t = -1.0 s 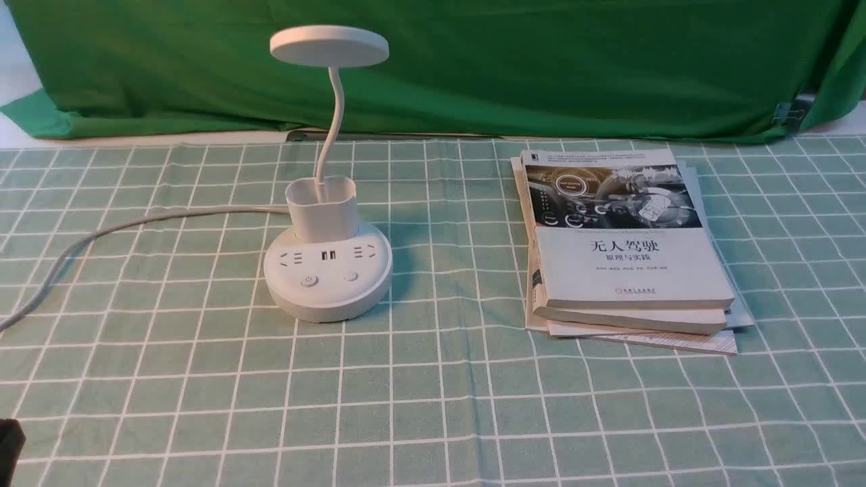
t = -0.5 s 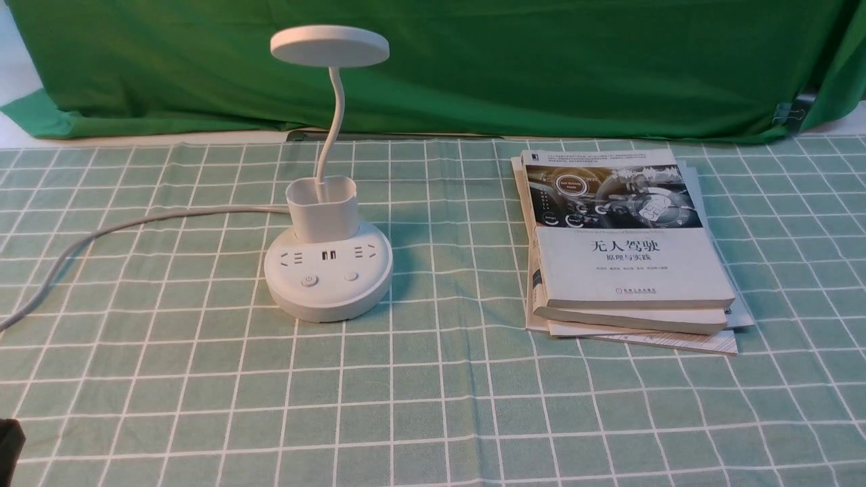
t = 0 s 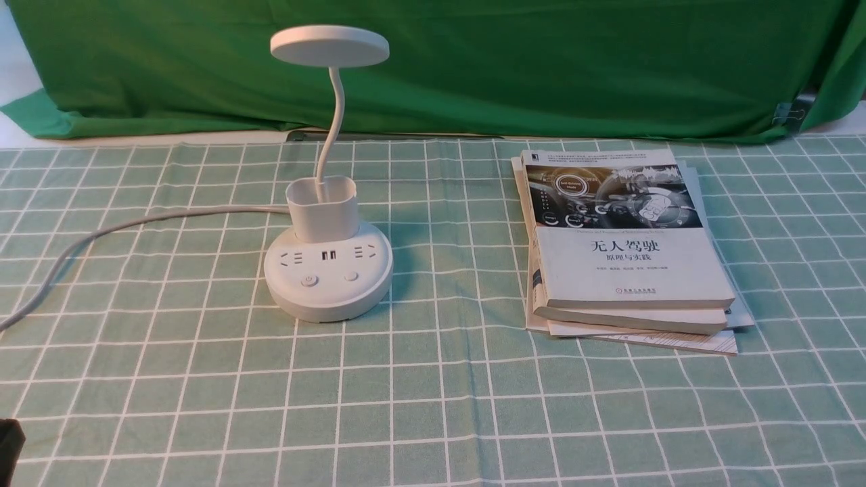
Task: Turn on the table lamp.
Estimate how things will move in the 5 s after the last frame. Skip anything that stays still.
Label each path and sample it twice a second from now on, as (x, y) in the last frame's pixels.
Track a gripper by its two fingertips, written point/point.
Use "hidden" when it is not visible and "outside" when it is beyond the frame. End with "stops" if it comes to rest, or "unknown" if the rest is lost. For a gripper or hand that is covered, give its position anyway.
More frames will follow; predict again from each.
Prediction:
robot's left gripper: outside outside outside outside outside (175, 331)/(177, 331) (337, 303)/(337, 303) (355, 264)/(355, 264) (354, 274)/(354, 274) (355, 282)/(356, 282) (340, 274)/(340, 274)

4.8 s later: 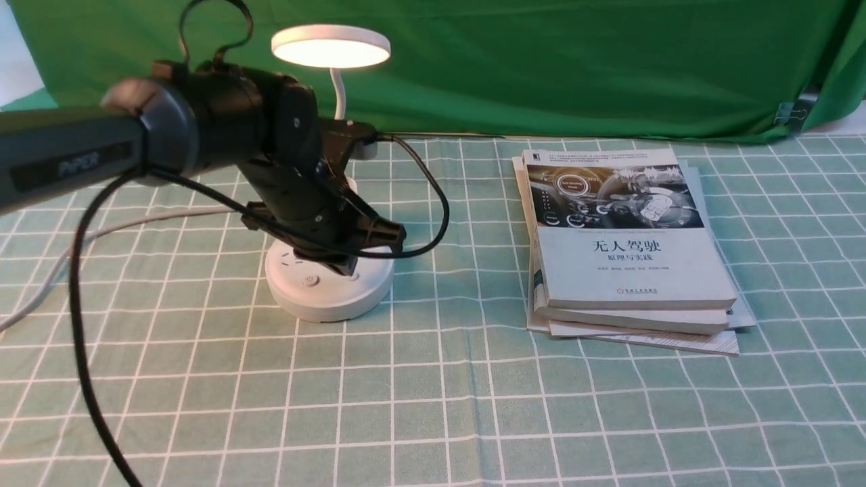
robot's left gripper: (350, 268)/(351, 268) (302, 301)/(302, 301) (148, 150)/(148, 150) (22, 146)/(22, 146) outside outside outside outside stops

